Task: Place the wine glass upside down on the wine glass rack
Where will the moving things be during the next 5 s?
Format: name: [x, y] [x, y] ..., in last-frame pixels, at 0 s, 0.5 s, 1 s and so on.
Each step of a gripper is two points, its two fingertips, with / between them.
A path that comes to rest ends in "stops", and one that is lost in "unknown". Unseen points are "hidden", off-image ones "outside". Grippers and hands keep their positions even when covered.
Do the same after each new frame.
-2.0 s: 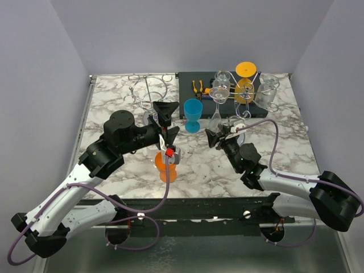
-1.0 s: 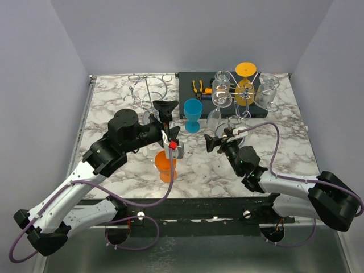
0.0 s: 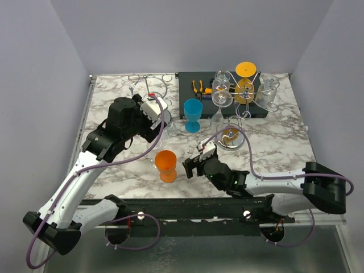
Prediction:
clear smooth wine glass: [155, 151] [155, 151] [155, 151] [154, 151] [153, 151] [146, 146] [120, 144] [121, 143] stops
orange goblet: [166, 166] [163, 167] [164, 167] [166, 167] [166, 167] [166, 167] [164, 167] [154, 164] stops
robot's left gripper: [144, 110]/[159, 127] [143, 118]/[158, 134] [143, 127]/[156, 140] [143, 134]/[153, 143] [146, 141]/[148, 143] [137, 134]/[137, 134] [116, 133]/[117, 133] [113, 128]/[119, 132] [110, 126]/[123, 134] [105, 123]/[118, 132] [103, 116]/[117, 125]
robot's right gripper: [183, 162]/[200, 153] [173, 163]/[189, 154] [175, 166]/[191, 157] [182, 168]/[197, 160] [181, 177]/[193, 168] [175, 182]/[185, 172] [166, 180]/[175, 170] [156, 178]/[163, 169] [158, 181]/[167, 168] [165, 173]/[176, 159] [166, 152]/[178, 142]

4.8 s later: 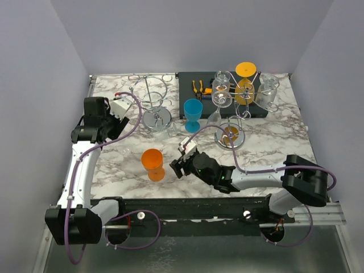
clear ribbed goblet: [165, 133] [165, 133] [165, 133] [165, 133] [163, 133] [166, 135] [169, 140] [176, 137] [175, 139] [177, 152] [174, 153]
robot's left gripper: [103, 121]/[117, 130] [104, 111]/[119, 119] [106, 110]/[121, 118] [107, 110]/[123, 118] [107, 110]/[123, 118] [115, 108]/[129, 117] [126, 109]/[138, 120] [142, 104]/[150, 126] [165, 101]/[168, 129] [180, 112]/[179, 137] [182, 117]/[181, 141]
robot's right gripper: [170, 163]/[182, 152] [160, 142]/[173, 134] [165, 134]/[178, 128] [173, 131]/[184, 128] [173, 131]/[178, 129] [180, 134]/[180, 134] [184, 138]/[184, 138] [194, 131]/[194, 131] [190, 124]/[190, 124] [187, 136]/[187, 136] [184, 135]/[184, 135]

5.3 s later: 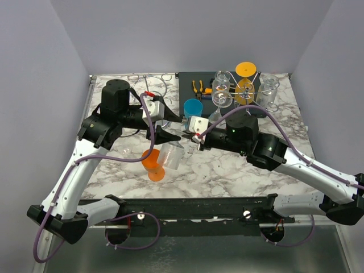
clear ribbed goblet: [172, 153] [175, 155] [173, 143] [170, 135] [167, 127] [166, 125] [166, 125] [170, 124] [183, 107] [211, 76] [246, 84]
robot's left gripper: [182, 121]/[181, 138] [181, 132]/[181, 135] [178, 123]/[178, 125] [172, 117]/[172, 119] [169, 119]/[169, 121] [169, 121]/[169, 123] [168, 121]/[168, 123] [168, 120]/[168, 122] [165, 100]/[169, 126] [147, 72]/[165, 101] [145, 75]/[165, 102]
robot's right gripper: [182, 133]/[182, 133] [182, 133]/[182, 133] [182, 137]/[190, 119] [179, 145]/[191, 122] [161, 143]/[172, 120] [158, 138]/[168, 119] [156, 136]/[164, 120] [155, 137]/[163, 122] [171, 126]/[183, 111] [199, 72]/[216, 62] [231, 95]/[248, 88]

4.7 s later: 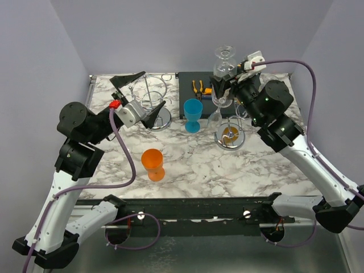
clear ribbed goblet: [225, 65] [252, 95] [248, 116] [250, 119] [251, 122] [251, 122] [250, 119] [247, 116] [243, 115] [239, 117] [239, 120]
robot's left gripper: [145, 73]/[165, 100] [145, 76]/[165, 103] [147, 81]/[166, 108] [149, 84]/[167, 111] [151, 86]/[168, 112] [150, 88]/[167, 114] [150, 89]/[167, 116] [150, 91]/[167, 117] stops
robot's right gripper: [212, 75]/[229, 67] [241, 106]/[258, 99] [238, 129]/[253, 124] [242, 136]/[257, 131] [242, 135]/[258, 132] [240, 131]/[256, 127] [239, 125]/[255, 122] [238, 122]/[254, 120] [233, 121]/[249, 118] [228, 122]/[243, 117] [227, 126]/[242, 119]

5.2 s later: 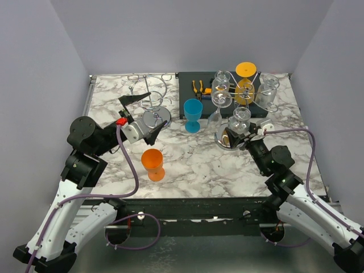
clear ribbed goblet: [239, 121] [243, 122] [241, 121] [242, 122] [241, 123] [241, 123] [241, 123] [238, 122] [221, 117] [222, 120] [222, 121]
clear champagne flute: [217, 112] [217, 112] [217, 112] [217, 112] [217, 112] [217, 112] [217, 112] [215, 111] [207, 103] [207, 105] [207, 106]
yellow goblet: [245, 84] [245, 84] [245, 84] [245, 84] [245, 84] [245, 84] [245, 84] [245, 85] [249, 89] stops
clear short goblet: [267, 92] [267, 92] [267, 92] [267, 92] [267, 92] hidden [267, 92] hidden [264, 102] stops
robot's right gripper: [228, 127]/[243, 120] [231, 127]/[245, 122] [231, 127]/[250, 123] [235, 133]/[254, 126] [226, 104]/[244, 99] [227, 80]/[242, 76] [239, 83]/[251, 80] [241, 89]/[247, 87] [240, 87]/[241, 87] [240, 89]/[241, 89] [235, 82]/[248, 80]

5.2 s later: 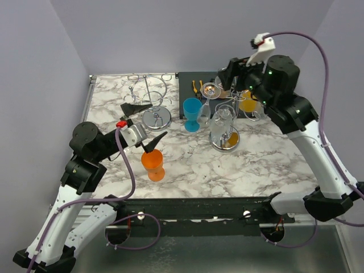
clear smooth wine glass: [121, 140] [121, 140] [121, 140] [121, 140] [120, 140] [120, 140] [118, 140] [117, 142] [121, 141] [136, 133] [152, 131]
robot's left gripper: [153, 105]/[167, 131] [125, 99]/[148, 120] [92, 99]/[123, 115] [72, 109]/[108, 124] [84, 112]/[117, 129] [89, 114]/[119, 131] [91, 114]/[121, 133] [92, 114]/[122, 133] [94, 115]/[123, 134] [107, 116]/[133, 133] [118, 118]/[140, 133]
robot's right gripper: [218, 72]/[236, 68] [179, 94]/[195, 85] [138, 118]/[151, 108] [122, 121]/[134, 112] [115, 129]/[127, 120] [118, 128]/[124, 124] [122, 136]/[127, 131] [134, 142]/[135, 141] [138, 141]/[139, 141] [152, 127]/[152, 127] [175, 124]/[175, 124]

